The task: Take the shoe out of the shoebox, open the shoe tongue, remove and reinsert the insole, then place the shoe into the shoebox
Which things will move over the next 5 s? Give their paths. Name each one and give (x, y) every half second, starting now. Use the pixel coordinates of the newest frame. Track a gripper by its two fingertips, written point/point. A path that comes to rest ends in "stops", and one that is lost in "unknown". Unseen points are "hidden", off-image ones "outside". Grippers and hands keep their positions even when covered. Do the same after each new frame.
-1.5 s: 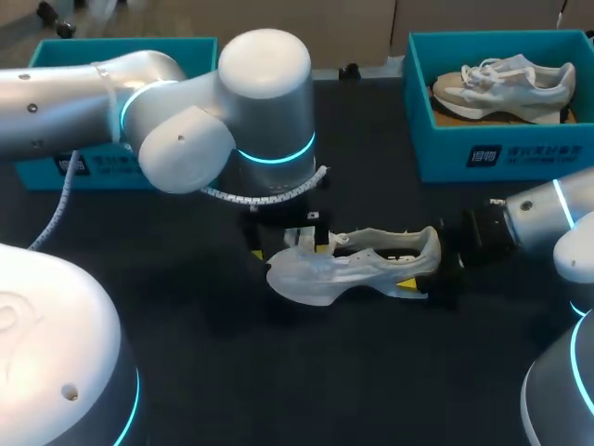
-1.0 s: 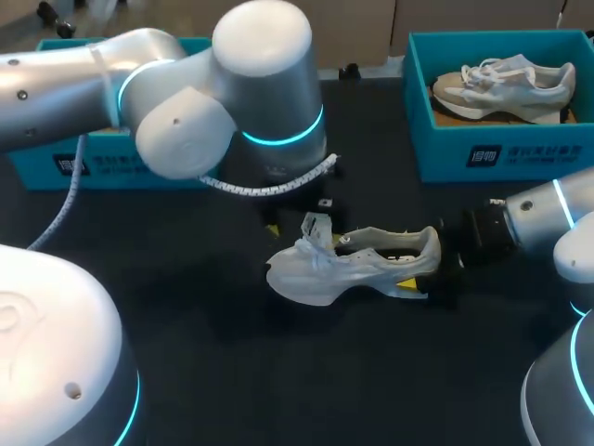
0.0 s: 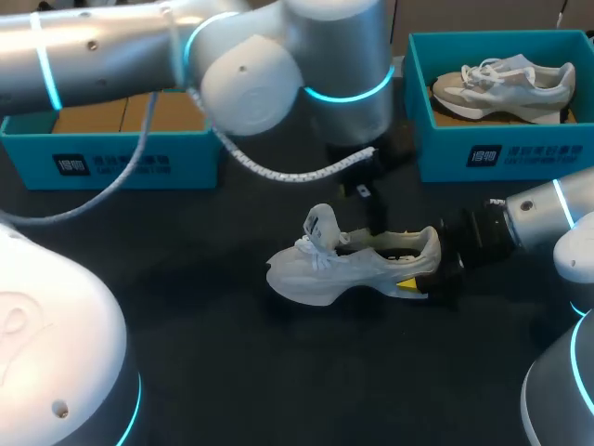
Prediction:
robot's left gripper: (351, 196)/(375, 234) (379, 199)/(382, 216) (384, 227)/(384, 228) (389, 248)/(389, 249) (392, 248)/(392, 249) (390, 261)/(390, 262) (386, 267)/(386, 268) (387, 260)/(385, 271) (383, 264)/(381, 272) (382, 265)/(381, 266) (374, 254)/(374, 254)

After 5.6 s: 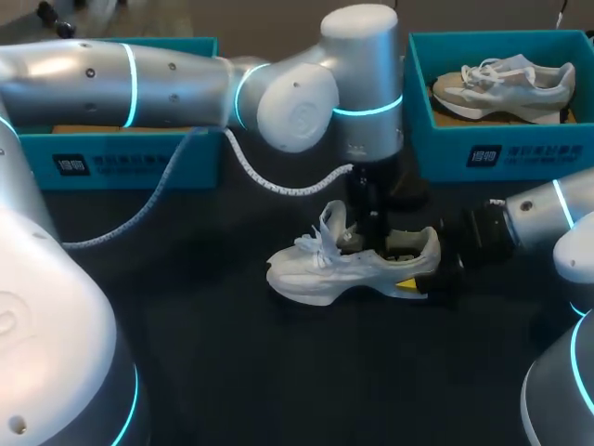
robot's left gripper: (381, 252)/(377, 261) (391, 260)/(384, 271) (392, 262)/(380, 281) (392, 261)/(381, 284) (384, 264)/(380, 276) (377, 261)/(377, 262) (379, 260)/(379, 261) (378, 251)/(377, 252) (384, 257)/(382, 262) (393, 264)/(390, 272) (395, 261)/(388, 277)

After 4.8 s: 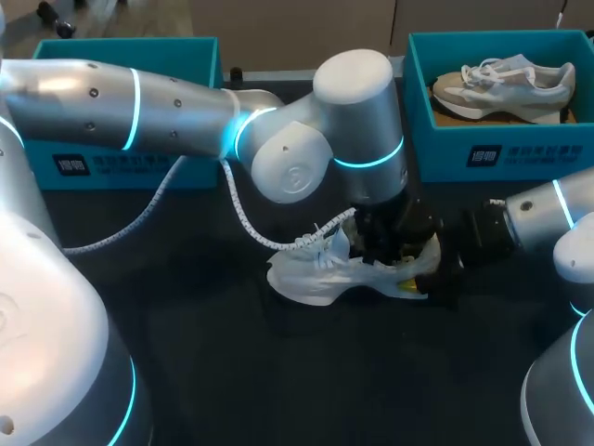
robot's left gripper: (395, 260)/(388, 276) (395, 261)/(388, 277) (392, 268)/(391, 269) (388, 262)/(387, 263) (380, 252)/(379, 252) (382, 253)/(382, 254) (392, 267)/(392, 268) (390, 274)/(390, 274) (393, 267)/(387, 278) (394, 260)/(386, 278) (391, 260)/(384, 275)

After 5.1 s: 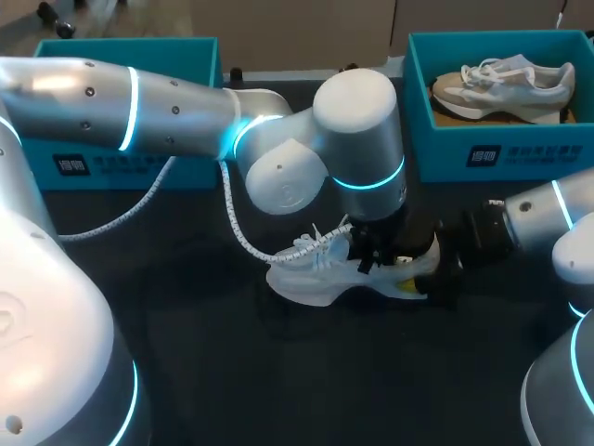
robot's left gripper: (389, 264)/(384, 274) (385, 268)/(385, 268) (381, 263)/(380, 263) (373, 254)/(373, 255) (374, 257)/(374, 257) (375, 257)/(374, 257) (375, 257)/(374, 257) (377, 253)/(377, 254) (387, 252)/(387, 253) (394, 265)/(394, 265) (393, 264)/(389, 275)

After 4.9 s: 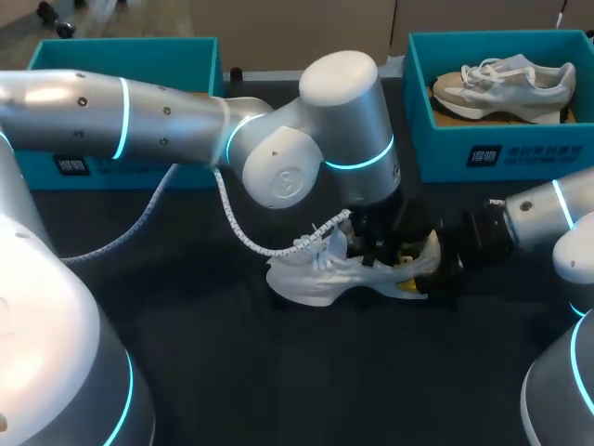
robot's left gripper: (394, 264)/(390, 274) (390, 265)/(386, 277) (388, 265)/(383, 278) (386, 260)/(380, 276) (383, 255)/(377, 272) (378, 257)/(378, 257) (379, 256)/(379, 257) (383, 254)/(382, 254) (383, 253)/(383, 254) (390, 268)/(390, 269) (387, 275)/(386, 275)

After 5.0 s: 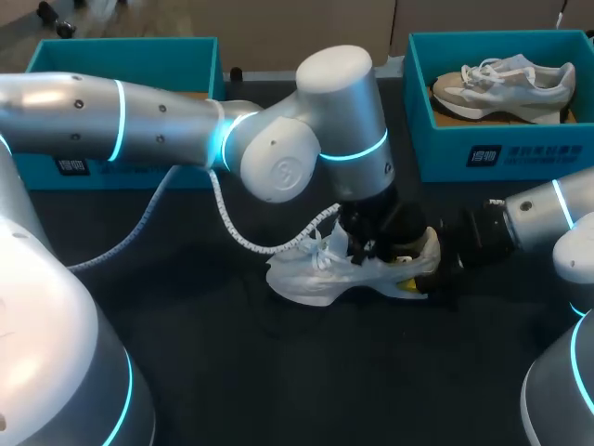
robot's left gripper: (387, 275)/(386, 275) (384, 276)/(384, 277) (379, 276)/(379, 276) (376, 277)/(376, 277) (377, 281)/(377, 282) (378, 269)/(377, 284) (379, 267)/(377, 285) (380, 261)/(376, 284) (378, 258)/(374, 280) (376, 259)/(373, 277) (374, 266)/(373, 267)

